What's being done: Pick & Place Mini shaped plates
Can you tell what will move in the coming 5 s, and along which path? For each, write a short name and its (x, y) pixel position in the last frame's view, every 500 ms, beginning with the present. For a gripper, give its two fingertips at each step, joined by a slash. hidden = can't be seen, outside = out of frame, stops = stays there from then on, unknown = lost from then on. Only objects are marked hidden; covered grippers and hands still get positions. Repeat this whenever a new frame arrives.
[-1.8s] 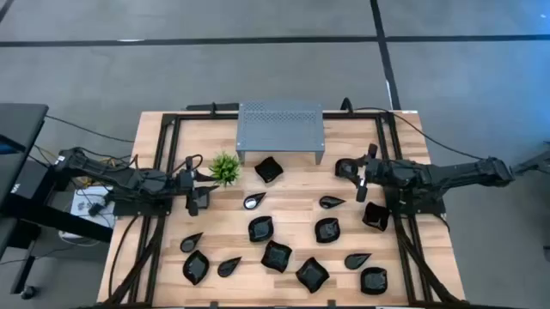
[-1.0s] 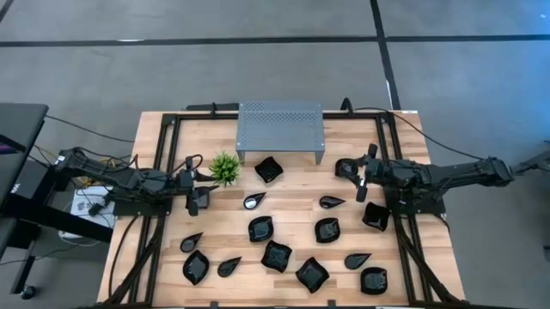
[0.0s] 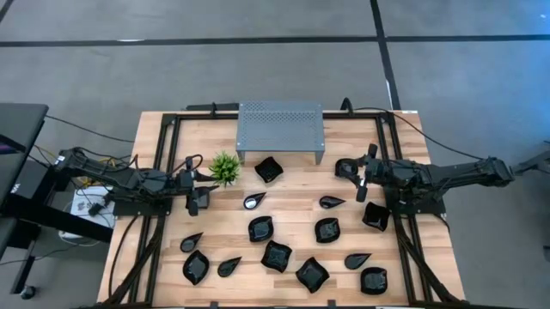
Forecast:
robot's left gripper: (219, 180)/(220, 186) (219, 180)/(220, 186) (219, 180)/(220, 186) (219, 180)/(220, 186) (219, 180)/(220, 186) (219, 180)/(220, 186) (219, 179)/(220, 185) (218, 166)/(220, 172) (228, 166)/(229, 173) stops
robot's right gripper: (338, 172)/(341, 162) (338, 172)/(341, 162) (338, 172)/(341, 162) (338, 172)/(341, 162) (338, 172)/(340, 162) (338, 170)/(341, 161) (340, 158)/(344, 150) (331, 166)/(332, 157) (296, 179)/(297, 169) (269, 188)/(269, 178) (271, 183)/(270, 175)

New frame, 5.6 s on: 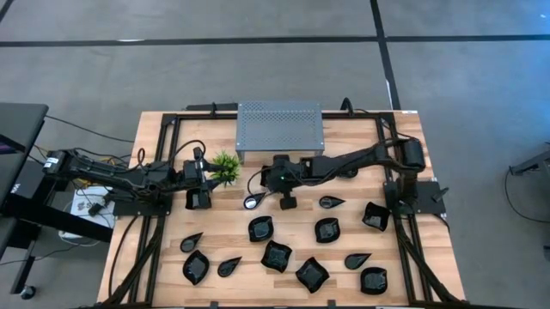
black square mini plate: (272, 175) (272, 177) (272, 177) (274, 178) (277, 171) (279, 148) (282, 124) stops
robot's left gripper: (230, 168)/(231, 176) (230, 168)/(231, 176) (230, 169)/(232, 176) (230, 169)/(232, 177) (231, 169)/(232, 177) (230, 168)/(231, 176) (230, 168)/(231, 176) (230, 168)/(231, 176) (230, 168)/(231, 176) (232, 179)/(231, 188) (220, 208)/(221, 216)
robot's right gripper: (271, 184)/(271, 184) (276, 186)/(275, 184) (275, 193)/(274, 183) (275, 186)/(275, 185) (281, 189)/(281, 189) (286, 136)/(286, 136) (284, 124)/(285, 124) (282, 132)/(282, 131) (282, 134)/(282, 129) (301, 144)/(302, 138) (309, 185)/(308, 179)

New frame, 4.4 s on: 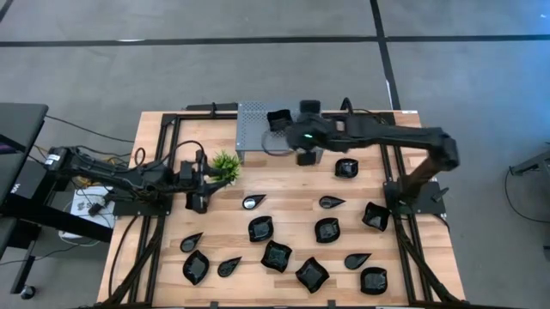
black square mini plate: (198, 198) (198, 198) (198, 198) (200, 198) (215, 205) (249, 168) (274, 124) (280, 112) (277, 115) stops
robot's left gripper: (230, 175)/(230, 183) (233, 209)/(233, 217) (195, 206)/(197, 212) (192, 205)/(194, 210) (216, 220)/(216, 221) (252, 192)/(252, 193) (278, 134)/(278, 134) (278, 126)/(278, 126) (276, 123)/(277, 126) (284, 147)/(285, 154) (247, 186)/(246, 193)
robot's right gripper: (294, 134)/(294, 128) (308, 184)/(307, 177) (310, 180)/(309, 173) (310, 180)/(309, 174) (310, 180)/(309, 174) (310, 180)/(309, 174) (310, 180)/(309, 174) (310, 178)/(309, 172) (310, 178)/(309, 172) (309, 179)/(308, 173) (295, 181)/(294, 174)

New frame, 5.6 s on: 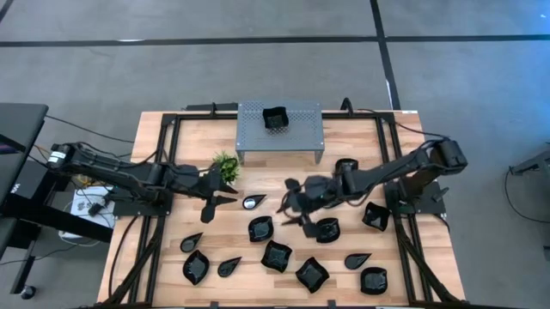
black square mini plate: (277, 256) (277, 256) (277, 256) (279, 252) (281, 245) (284, 230) (280, 156) (279, 118) (278, 113) stops
robot's right gripper: (281, 227)/(277, 216) (279, 270)/(274, 260) (280, 273)/(276, 262) (290, 269)/(286, 259) (286, 259)/(285, 257) (284, 247)/(284, 247) (271, 156)/(271, 156) (275, 127)/(275, 127) (275, 124)/(275, 124) (274, 125)/(274, 124) (273, 132)/(272, 126)

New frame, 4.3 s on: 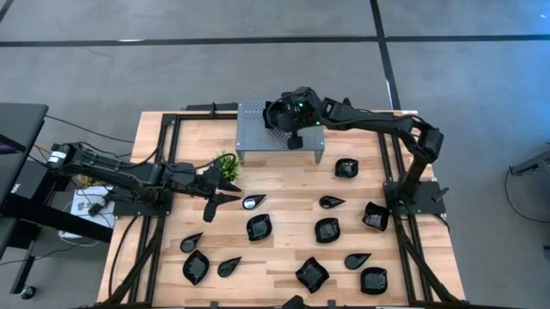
black square mini plate: (312, 275) (312, 275) (312, 275) (312, 275) (312, 275) (312, 275) (311, 273) (306, 259) (278, 178) (274, 127) (274, 120)
robot's right gripper: (273, 124)/(273, 123) (274, 126)/(274, 122) (292, 149)/(291, 142) (317, 198)/(317, 192) (308, 255)/(306, 249) (308, 265)/(306, 260) (307, 261)/(306, 259) (305, 245)/(305, 245) (279, 167)/(279, 166) (281, 105)/(281, 105) (277, 104)/(277, 104)

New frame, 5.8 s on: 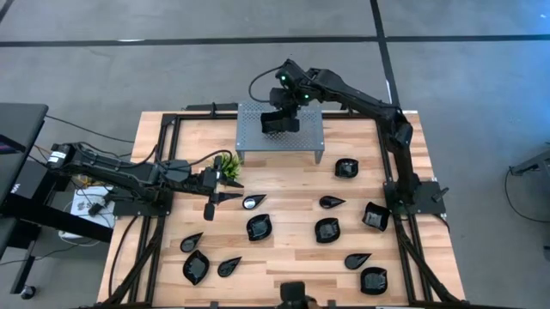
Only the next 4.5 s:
robot's right gripper: (277, 115)/(277, 111) (284, 135)/(283, 130) (296, 180)/(294, 176) (301, 193)/(301, 189) (305, 208)/(304, 204) (305, 213)/(305, 209) (305, 213)/(305, 209) (304, 213)/(303, 209) (294, 214)/(293, 210) (282, 204)/(281, 200)

